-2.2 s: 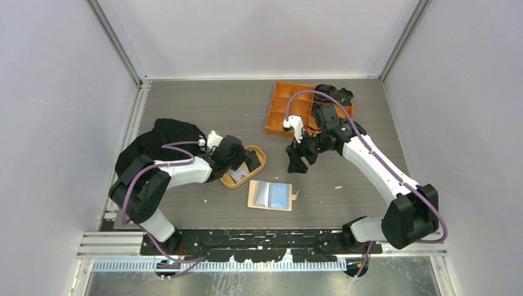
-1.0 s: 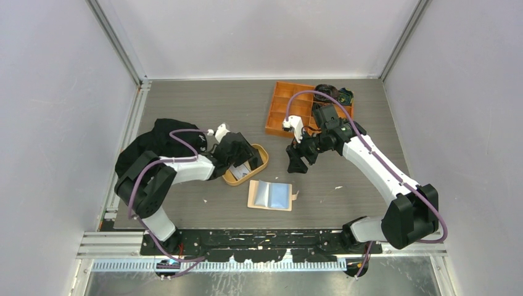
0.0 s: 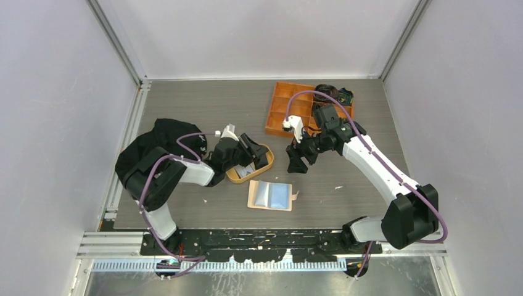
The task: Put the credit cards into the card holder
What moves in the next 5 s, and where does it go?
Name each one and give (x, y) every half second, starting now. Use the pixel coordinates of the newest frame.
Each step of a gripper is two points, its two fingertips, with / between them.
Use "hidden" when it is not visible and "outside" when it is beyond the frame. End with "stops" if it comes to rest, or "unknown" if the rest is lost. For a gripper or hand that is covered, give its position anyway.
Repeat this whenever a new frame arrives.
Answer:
yellow oval tray: (249, 164) (249, 164) (249, 164) (249, 164) (249, 164) (248, 164) (244, 163) (240, 163) (236, 163) (232, 163) (230, 163)
black credit card: (260, 159) (260, 159) (260, 159) (260, 159) (259, 160) (254, 162) (246, 163) (239, 163) (232, 163) (227, 164) (223, 164)
robot's left gripper: (260, 155)/(267, 149) (235, 150)/(247, 149) (216, 172)/(229, 170) (221, 181)/(231, 178) (226, 179)/(232, 177) stops
robot's right gripper: (288, 170)/(295, 157) (282, 164)/(291, 147) (247, 159)/(257, 154) (248, 157)/(267, 151) (248, 162)/(268, 155) (243, 166)/(257, 162) (245, 161)/(255, 162) (239, 161)/(247, 164) (237, 160)/(243, 162) (235, 162)/(239, 163) (236, 161)/(237, 162)

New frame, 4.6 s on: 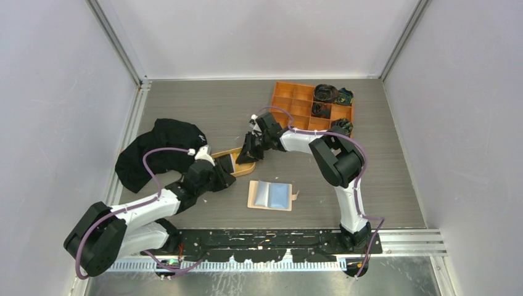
black credit card: (226, 164) (222, 164) (220, 164) (221, 164) (220, 165) (217, 166) (214, 167) (213, 167) (211, 167) (211, 167) hidden
orange credit card: (241, 163) (239, 162) (235, 158) (236, 156) (235, 159) (231, 162) (226, 163) (224, 162) (224, 162) (221, 161) hidden
robot's left gripper: (229, 179)/(234, 178) (224, 176)/(231, 174) (216, 176)/(225, 174) (216, 170)/(225, 167) (212, 172)/(220, 169) (207, 166)/(214, 165) (200, 172)/(208, 170) (202, 174)/(208, 172) (202, 174)/(208, 173) (202, 175)/(207, 173) (208, 173)/(213, 172)
robot's right gripper: (236, 163)/(238, 163) (236, 161)/(236, 161) (240, 154)/(240, 154) (242, 152)/(242, 153) (240, 155)/(240, 155) (234, 161)/(235, 161) (227, 159)/(227, 159) (229, 160)/(229, 160) (229, 161)/(231, 161) (224, 156)/(226, 157) (219, 163)/(222, 164)

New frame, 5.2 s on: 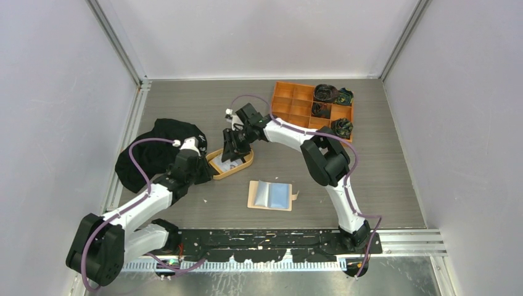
robot's left gripper: (208, 173)/(213, 172) (209, 172)/(214, 171) (211, 172)/(216, 170) (212, 172)/(217, 170) (214, 171)/(218, 170) stops

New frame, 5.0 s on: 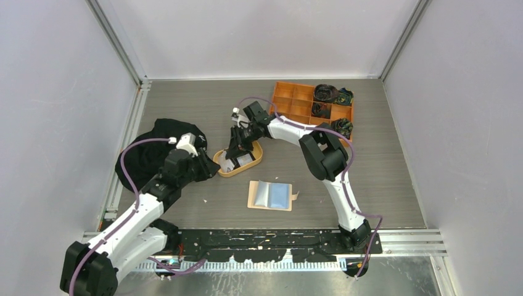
black credit card: (234, 157) (235, 156) (237, 154) (244, 148) (262, 160) (266, 163) (265, 169) (261, 172) (257, 174) (252, 185) (256, 190)
robot's left gripper: (213, 168)/(219, 166) (213, 171)/(219, 170) (214, 173)/(220, 171) (219, 175)/(230, 173) (242, 173)/(247, 180) (257, 180)/(263, 190) (258, 170)/(261, 175) (258, 169)/(259, 171) (254, 171)/(254, 171) (247, 182)/(247, 182) (251, 184)/(251, 184)
robot's right gripper: (226, 159)/(228, 160) (229, 159)/(231, 159) (234, 157)/(234, 157) (246, 146)/(246, 146) (265, 156)/(265, 156) (269, 161)/(269, 161) (267, 168)/(267, 167) (267, 171)/(267, 171) (277, 184)/(275, 167) (286, 214)/(282, 209) (286, 216)/(284, 213)

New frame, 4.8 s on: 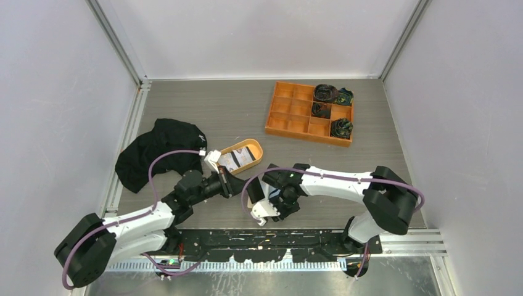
black credit card: (255, 190) (257, 189) (260, 190) (262, 191) (264, 192) (263, 193) (263, 194) (265, 195) (266, 195) (270, 194) (273, 193)
robot's left gripper: (250, 184)/(251, 184) (253, 186)/(253, 186) (262, 189)/(263, 189) (260, 184)/(261, 184) (258, 185)/(258, 185) (256, 186)/(257, 186) (256, 188)/(256, 188) (257, 190)/(257, 190) (259, 189)/(260, 189) (261, 189)/(262, 189) (264, 190)/(264, 189)
robot's right gripper: (285, 216)/(283, 214) (289, 205)/(287, 202) (288, 195)/(286, 191) (288, 196)/(286, 184) (292, 198)/(291, 185) stops

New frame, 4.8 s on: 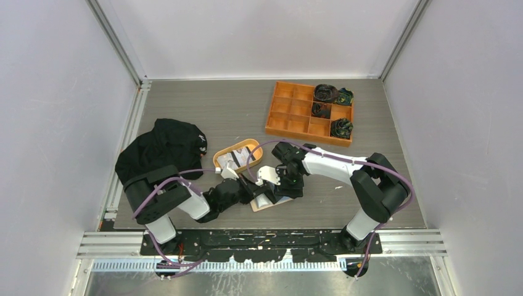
black credit card: (272, 193) (273, 193) (275, 192) hidden hidden hidden hidden (278, 182) stops
robot's left gripper: (265, 189)/(265, 188) (265, 189)/(266, 189) (266, 188)/(267, 187) (268, 187)/(269, 186) (269, 187)/(271, 186) (269, 187)/(271, 185) (266, 188)/(269, 186) (249, 180)/(259, 180) (233, 183)/(242, 185) (238, 194)/(247, 194) (249, 197)/(258, 197)
robot's right gripper: (293, 198)/(291, 185) (293, 198)/(291, 185) (286, 195)/(284, 182) (265, 201)/(265, 201) (265, 196)/(265, 195) (272, 190)/(272, 190) (276, 191)/(276, 187) (275, 184)/(277, 173) (279, 183)/(284, 177) (281, 185)/(287, 179) (282, 186)/(287, 181)

